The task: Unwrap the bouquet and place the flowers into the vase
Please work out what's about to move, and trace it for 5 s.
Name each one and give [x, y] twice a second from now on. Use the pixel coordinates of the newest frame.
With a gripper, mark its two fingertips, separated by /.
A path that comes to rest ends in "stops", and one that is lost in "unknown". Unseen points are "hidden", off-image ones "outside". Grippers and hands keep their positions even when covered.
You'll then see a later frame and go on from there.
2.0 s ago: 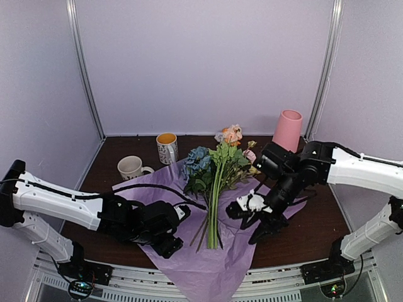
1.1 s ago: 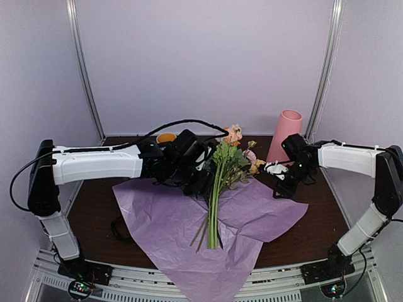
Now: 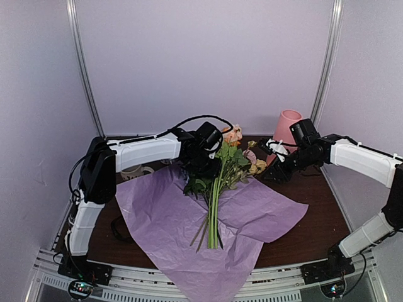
peach poppy stem: [221, 181] [221, 181] [221, 181] [221, 181] [221, 181] [221, 181] [221, 181] [220, 167] [220, 145] [220, 146] [230, 127]
orange poppy stem: [219, 187] [219, 187] [219, 187] [219, 187] [219, 187] [219, 187] [219, 187] [213, 175] [213, 151] [212, 152] [209, 149]
robot's left gripper: [210, 175]/[218, 176] [215, 178]/[217, 178] [209, 152]/[211, 153] [213, 177]/[220, 179] [212, 171]/[218, 172] [212, 174]/[218, 175] [215, 176]/[219, 177] [210, 160]/[211, 160] [210, 145]/[211, 145] [211, 143]/[212, 143] [208, 138]/[208, 139]
robot's right gripper: [262, 178]/[267, 170] [262, 179]/[267, 170] [262, 179]/[267, 170] [261, 178]/[267, 170] [261, 178]/[267, 170] [261, 178]/[267, 170] [261, 179]/[266, 170] [261, 179]/[267, 170] [256, 171]/[262, 162] [216, 146]/[222, 146] [218, 141]/[218, 141]

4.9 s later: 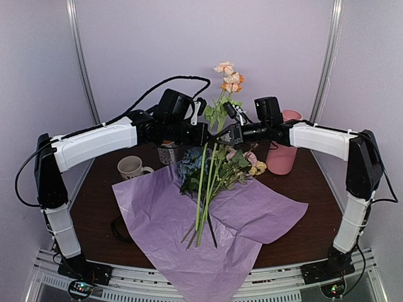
peach poppy stem: [219, 138] [261, 93] [303, 39] [323, 36] [327, 45] [309, 80] [301, 93] [299, 99] [298, 103] stops
orange poppy stem: [211, 146] [205, 156] [205, 165] [206, 167] [207, 167] [207, 166] [208, 162] [209, 157] [210, 151] [211, 150] [214, 146]
robot's left gripper: [210, 138]/[210, 138] [201, 154]/[201, 154] [202, 162]/[203, 162] [203, 162]/[204, 162] [204, 162]/[205, 162] [205, 162]/[205, 162] [205, 163]/[205, 163] [206, 158]/[206, 158] [207, 151]/[207, 151] [208, 148]/[209, 148] [212, 147]/[213, 147]
robot's right gripper: [214, 140]/[214, 140] [255, 108]/[256, 108] [296, 53]/[296, 53] [315, 51]/[316, 51] [318, 53]/[319, 53] [302, 83]/[302, 83] [294, 94]/[304, 96] [314, 95]/[325, 99] [269, 119]/[275, 121] [223, 132]/[228, 134] [210, 126]/[212, 127]

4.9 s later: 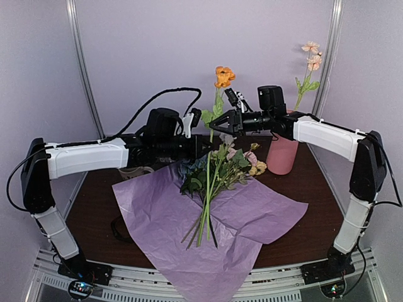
orange poppy stem: [214, 145] [214, 148] [214, 148] [238, 117] [268, 78] [309, 35] [325, 35] [312, 73] [309, 100] [313, 104] [312, 103]
robot's left gripper: [212, 147]/[213, 147] [212, 147]/[212, 147] [212, 149]/[212, 149] [203, 149]/[223, 150] [198, 163]/[218, 166] [205, 167]/[224, 169] [210, 166]/[229, 169] [211, 168]/[231, 171] [208, 170]/[228, 174] [203, 171]/[223, 176] [194, 178]/[206, 182]
robot's right gripper: [210, 126]/[212, 128] [208, 127]/[211, 130] [209, 131]/[209, 131] [214, 126]/[215, 126] [259, 73]/[259, 73] [313, 20]/[313, 20] [324, 29]/[324, 29] [304, 75]/[304, 75] [298, 91]/[307, 92] [312, 99]/[326, 102] [308, 122]/[320, 125]

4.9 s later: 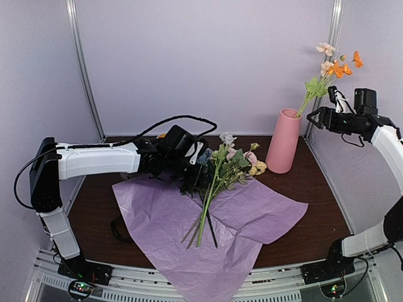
white poppy stem: [214, 184] [214, 184] [214, 184] [214, 184] [215, 182] [213, 164] [209, 139] [217, 121] [247, 90] [277, 59] [298, 44]
robot's left gripper: [196, 176]/[210, 180] [202, 180]/[208, 182] [212, 177]/[216, 178] [210, 183]/[216, 184] [213, 185]/[215, 186] [206, 164]/[206, 164] [206, 147]/[206, 147] [214, 133]/[215, 133] [218, 136]/[220, 137] [213, 148]/[227, 150] [215, 153]/[229, 156]
robot's right gripper: [308, 117]/[320, 120] [291, 147]/[300, 144] [282, 157]/[290, 152] [282, 157]/[290, 152] [282, 157]/[290, 152] [282, 152]/[290, 147] [250, 119]/[256, 119] [217, 116]/[221, 118] [212, 117]/[212, 117] [255, 69]/[255, 69] [300, 35]/[301, 35]

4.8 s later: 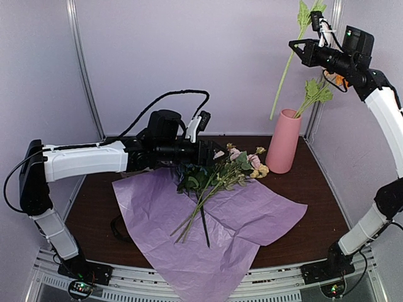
white poppy stem: [298, 36] [296, 59] [294, 81] [293, 100] [296, 101] stops
pale pink rose stem: [212, 184] [212, 184] [212, 184] [212, 184] [212, 184] [212, 184] [212, 184] [210, 178] [204, 161] [209, 142] [220, 169]
robot's left gripper: [215, 152]/[228, 154] [216, 153]/[229, 156] [215, 154]/[229, 157] [215, 155]/[228, 157] [196, 165]/[212, 171] [192, 197]/[200, 200] [197, 200]/[200, 202] [200, 201]/[200, 201] [190, 169]/[190, 169] [198, 149]/[198, 149] [205, 140]/[205, 140]
robot's right gripper: [291, 44]/[291, 44] [305, 43]/[306, 43] [288, 86]/[291, 86] [284, 99]/[296, 99] [294, 105]/[308, 106] [283, 133]/[294, 133] [279, 132]/[290, 131] [279, 132]/[289, 131] [266, 123]/[276, 121] [225, 130]/[233, 134] [216, 131]/[224, 137]

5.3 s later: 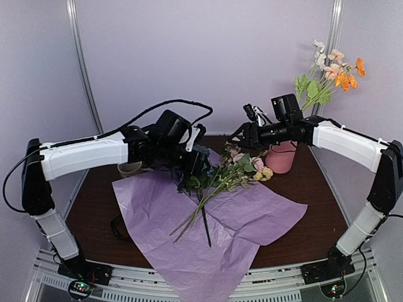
pale pink rose stem: [220, 171] [220, 170] [219, 170] [219, 171] [206, 138] [208, 122] [220, 121] [250, 94] [296, 54] [306, 59] [298, 93]
robot's left gripper: [195, 163]/[209, 168] [204, 179]/[210, 181] [205, 186]/[211, 188] [208, 191]/[209, 191] [198, 158]/[198, 158] [204, 140]/[204, 140] [222, 140]/[222, 140] [212, 147]/[234, 149] [210, 156]/[232, 160] stops
robot's right gripper: [228, 141]/[238, 145] [236, 144]/[245, 146] [237, 144]/[246, 146] [237, 144]/[246, 145] [237, 133]/[245, 134] [219, 119]/[228, 122] [214, 116]/[220, 118] [229, 108]/[230, 108] [294, 44]/[295, 44] [303, 46]/[304, 46] [292, 90]/[294, 90]

